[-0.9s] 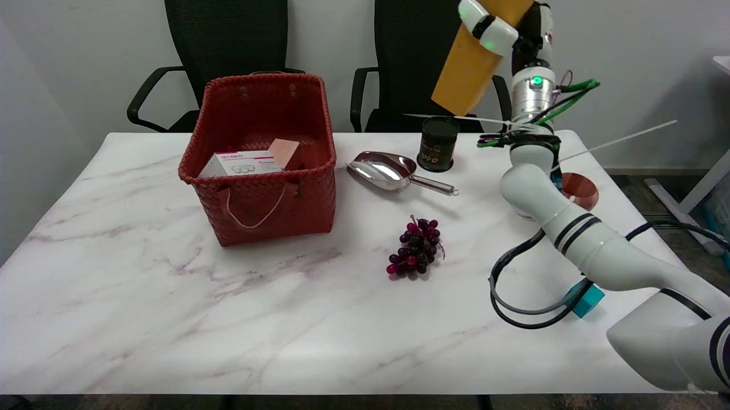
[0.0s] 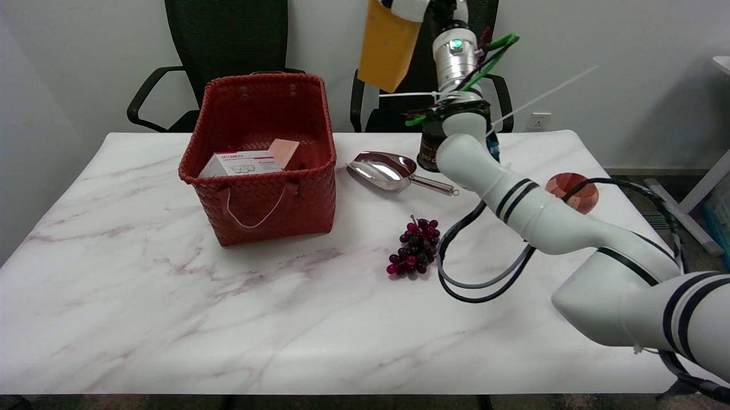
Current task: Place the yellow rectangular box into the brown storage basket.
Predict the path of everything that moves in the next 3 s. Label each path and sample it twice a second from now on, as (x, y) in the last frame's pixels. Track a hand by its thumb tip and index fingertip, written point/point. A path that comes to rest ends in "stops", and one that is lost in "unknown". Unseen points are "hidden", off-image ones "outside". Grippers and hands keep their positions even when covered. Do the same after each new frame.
yellow rectangular box: (396, 8) (340, 7) (286, 17) (230, 27) (216, 39) (218, 54) (228, 66)
white robot hand: (384, 0)/(416, 0) (317, 0)/(348, 0) (249, 22)/(280, 0) (209, 55)/(232, 2) (194, 72)/(220, 13) (194, 82)/(225, 19) (203, 93)/(238, 30)

